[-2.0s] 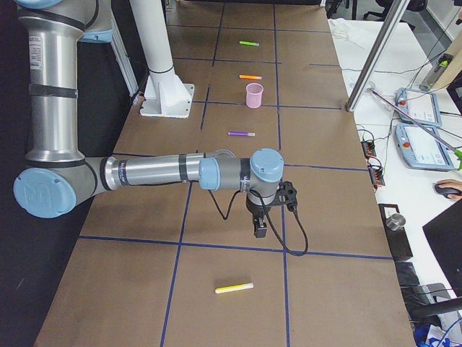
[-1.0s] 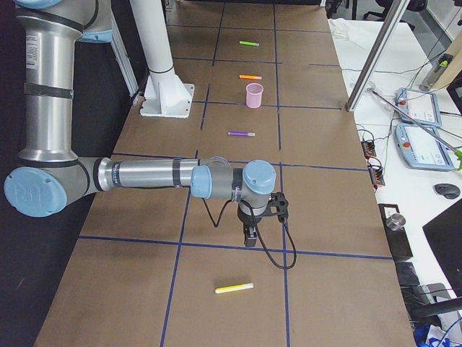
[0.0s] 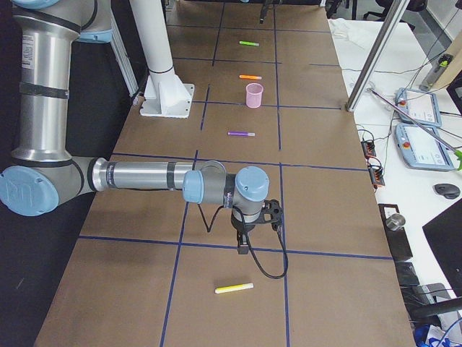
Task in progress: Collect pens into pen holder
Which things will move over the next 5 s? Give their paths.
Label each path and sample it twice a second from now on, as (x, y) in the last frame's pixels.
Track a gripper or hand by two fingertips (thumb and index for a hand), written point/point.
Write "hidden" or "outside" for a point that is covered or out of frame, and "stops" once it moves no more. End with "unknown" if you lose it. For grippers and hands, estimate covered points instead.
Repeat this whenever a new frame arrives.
human hand: outside outside (445, 196)/(441, 190) (452, 196)/(449, 191) (460, 197)/(458, 193) outside outside (445, 195)/(440, 189) outside outside outside
robot's left gripper: (263, 17)/(261, 23) (261, 28)/(257, 34) (260, 30)/(255, 36) (259, 31)/(254, 38) (258, 37)/(253, 42) (259, 38)/(254, 44) (258, 41)/(254, 47) (256, 41)/(253, 48) stops
robot's right gripper: (239, 224)/(241, 249) (234, 240)/(236, 266) (228, 273)/(230, 300) (227, 277)/(228, 304) (228, 275)/(229, 302) stops

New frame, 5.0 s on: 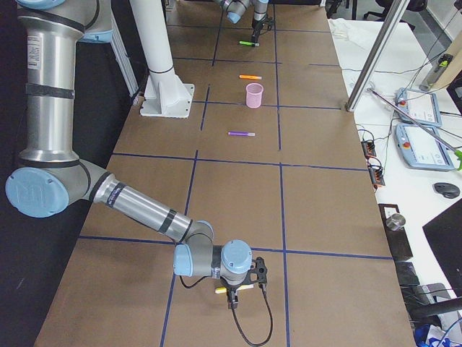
green highlighter pen: (249, 43) (249, 43) (249, 43) (251, 44) (257, 46) (263, 49) (265, 57) (264, 69) (264, 74) (265, 77) (265, 80)
robot's left gripper: (255, 44)/(253, 48) (255, 45)/(253, 47) (254, 46)/(254, 47) (254, 45)/(254, 46) (257, 41)/(256, 42) (270, 46)/(269, 47) (274, 60)/(273, 61) (272, 71)/(270, 71) (268, 77)/(266, 77) (265, 83)/(263, 83) (272, 78)/(270, 78)

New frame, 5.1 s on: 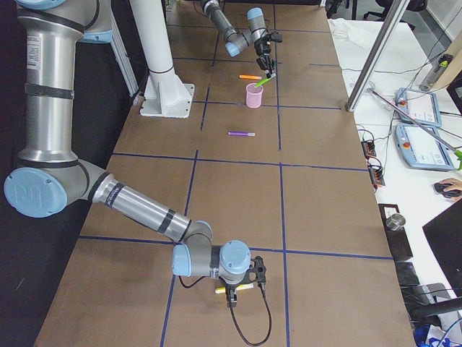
yellow highlighter pen: (234, 288) (234, 288) (234, 288) (234, 288) (234, 288) (234, 288) (234, 288) (234, 288) (234, 288) (235, 288) (253, 267)
robot's left gripper: (272, 79)/(270, 79) (270, 82)/(267, 82) (274, 79)/(264, 78) (283, 62)/(277, 63) (280, 54)/(277, 56) (276, 50)/(274, 55) (275, 48)/(273, 53) stops
robot's right gripper: (228, 272)/(230, 298) (228, 272)/(230, 298) (229, 272)/(231, 298) (230, 269)/(233, 295) (230, 269)/(232, 295) (224, 276)/(225, 303) (224, 278)/(225, 304) (226, 281)/(227, 298) (227, 284)/(227, 294) (227, 286)/(228, 291) (244, 269)/(245, 274)

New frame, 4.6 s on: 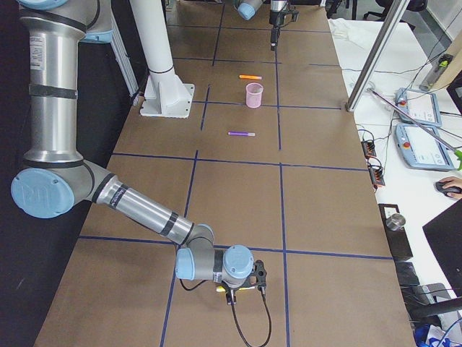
yellow highlighter pen: (235, 288) (259, 261) (272, 217) (279, 163) (286, 108) (279, 89) (271, 73) (267, 69) (268, 75) (267, 76) (262, 83)
robot's left gripper: (275, 47)/(273, 51) (275, 47)/(272, 51) (273, 48)/(269, 54) (268, 53)/(262, 61) (265, 55)/(260, 63) (263, 59)/(260, 67) (261, 62)/(258, 71) (259, 64)/(256, 72) (258, 64)/(255, 73) stops
robot's right gripper: (229, 285)/(229, 290) (250, 262)/(250, 267) (270, 221)/(271, 225) (279, 156)/(280, 159) (282, 107)/(282, 110) (275, 77)/(275, 80) (266, 67)/(267, 70) (261, 72)/(262, 75) (263, 79)/(264, 82) (263, 79)/(264, 82) (259, 83)/(259, 85)

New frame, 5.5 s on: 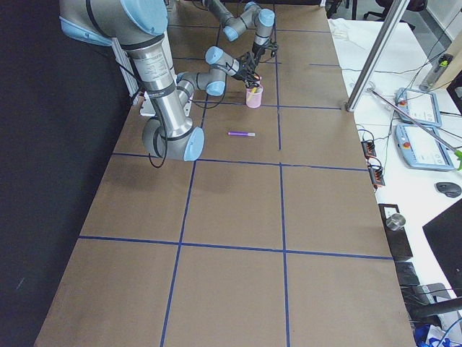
robot's left gripper: (256, 66)/(252, 74) (255, 67)/(252, 75) (252, 69)/(248, 77) (250, 72)/(246, 80) (254, 73)/(250, 81) (254, 74)/(250, 82) (253, 77)/(251, 81) (254, 77)/(252, 80) (254, 77)/(252, 80) (254, 77)/(253, 79) (256, 75)/(256, 76)
robot's right gripper: (257, 81)/(258, 86) (262, 69)/(266, 82) (276, 70)/(280, 84) (280, 85)/(284, 99) (279, 91)/(283, 105) stops

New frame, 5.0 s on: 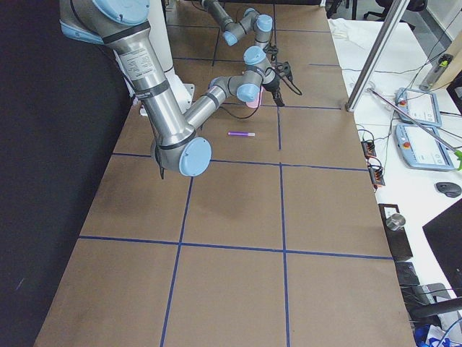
orange highlighter pen: hidden hidden (266, 60) (270, 57) (271, 55) (272, 53) (274, 54) (275, 55) (271, 61) (266, 69) (261, 76)
robot's left gripper: (256, 75)/(255, 77) (263, 67)/(262, 68) (270, 60)/(269, 61) (273, 58)/(272, 59) (274, 55)/(274, 56) (276, 53)/(276, 54) (276, 53)/(276, 54) (278, 56)/(278, 57) (284, 62)/(283, 62) (282, 68)/(281, 68) (265, 77)/(264, 76)
robot's right gripper: (279, 91)/(283, 106) (273, 107)/(276, 121) (264, 110)/(266, 123) (260, 111)/(261, 123) (256, 125)/(258, 136) (253, 125)/(253, 137) (248, 123)/(248, 136) (245, 128)/(245, 140) (245, 127)/(245, 139) stops

